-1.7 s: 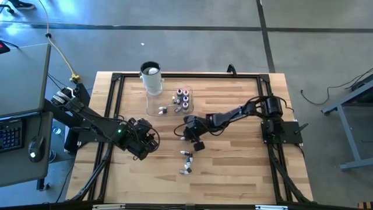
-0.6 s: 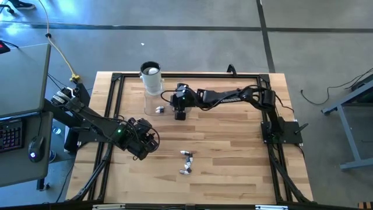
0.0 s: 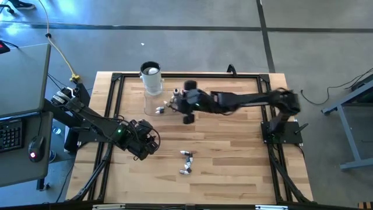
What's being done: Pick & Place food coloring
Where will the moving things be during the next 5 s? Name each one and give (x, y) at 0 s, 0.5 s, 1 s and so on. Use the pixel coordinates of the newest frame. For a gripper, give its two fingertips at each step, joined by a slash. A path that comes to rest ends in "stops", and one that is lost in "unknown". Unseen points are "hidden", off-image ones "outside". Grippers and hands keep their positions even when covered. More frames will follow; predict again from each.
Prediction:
robot's left gripper: (152, 131)/(156, 135) (170, 147)/(171, 153) (185, 145)/(185, 152) (186, 148)/(185, 154) (185, 149)/(185, 151) (177, 126)/(177, 129) (164, 101)/(165, 103) (163, 105)/(164, 107) (164, 105)/(165, 107) (163, 101)/(166, 105) (166, 106)/(169, 112)
robot's right gripper: (176, 102)/(177, 97) (202, 125)/(202, 120) (206, 133)/(207, 129) stops

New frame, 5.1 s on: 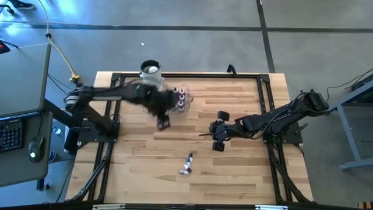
robot's left gripper: (166, 111)/(168, 118) (178, 158)/(177, 166) (183, 164)/(182, 171) (185, 164)/(184, 172) (185, 166)/(183, 173) (186, 167)/(184, 174) (185, 169)/(183, 175) (182, 173)/(180, 180) (184, 172)/(181, 178) (185, 172)/(182, 179) (188, 175)/(183, 181)

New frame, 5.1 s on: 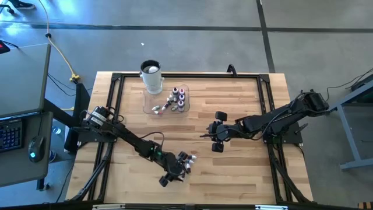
robot's left gripper: (188, 175)/(183, 182) (187, 176)/(182, 182) (187, 176)/(182, 182) (186, 174)/(183, 180) (186, 173)/(184, 176) (184, 156)/(183, 158) (170, 113)/(171, 116) (164, 97)/(165, 99) (164, 96)/(165, 97) (165, 98)/(167, 100) (166, 102)/(168, 104)

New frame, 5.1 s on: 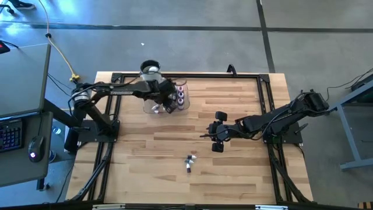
robot's left gripper: (167, 100)/(170, 102) (164, 96)/(167, 99) (159, 120)/(161, 124) (161, 132)/(163, 135) (161, 131)/(163, 135) (161, 132)/(163, 135) (161, 130)/(163, 134) (161, 131)/(163, 135) (160, 131)/(163, 134) (160, 133)/(163, 137) (160, 134)/(163, 137)
robot's right gripper: (206, 134)/(206, 130) (199, 143)/(199, 139) (188, 160)/(188, 155) (192, 159)/(192, 155) (190, 158)/(190, 155) (185, 151)/(185, 148) (168, 111)/(169, 108) (166, 106)/(167, 104) (166, 104)/(167, 99) (175, 123)/(175, 117) (193, 165)/(192, 159)

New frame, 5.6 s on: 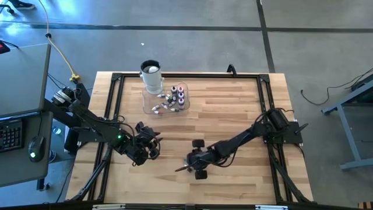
teal food coloring bottle: (188, 162) (188, 161) (188, 160) (183, 144) (176, 118) (171, 103) (171, 104) hidden (173, 102) stops
robot's right gripper: (190, 164)/(189, 159) (189, 159)/(189, 154) (188, 161)/(187, 156) (186, 160)/(185, 158) (170, 118)/(170, 115) (173, 104)/(173, 102) (174, 104)/(175, 101) (176, 122)/(176, 118) (189, 168)/(190, 164) (189, 169)/(189, 164) (189, 172)/(189, 168)

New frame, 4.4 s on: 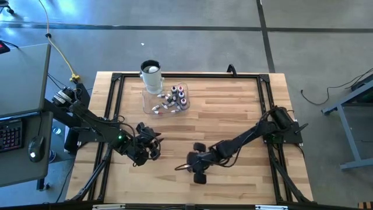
purple food coloring bottle: (188, 168) (188, 168) (186, 168) (181, 166) (181, 163) (180, 160) (175, 138) (170, 117) (167, 101) (169, 105) (171, 110)
robot's left gripper: (162, 134)/(164, 138) (162, 135)/(164, 139) (162, 135)/(164, 139) (162, 135)/(164, 139) (162, 135)/(164, 139) (162, 135)/(164, 139) (162, 135)/(164, 139) (162, 135)/(164, 139) (162, 135)/(164, 139) (162, 135)/(164, 139) (155, 131)/(157, 135)
robot's right gripper: (190, 170)/(190, 166) (190, 172)/(190, 168) (187, 172)/(187, 168) (190, 165)/(191, 161) (183, 161)/(183, 157) (181, 166)/(181, 162) (185, 164)/(184, 161) (180, 151)/(180, 148) (168, 99)/(169, 96) (172, 101)/(173, 98) (178, 98)/(179, 93)

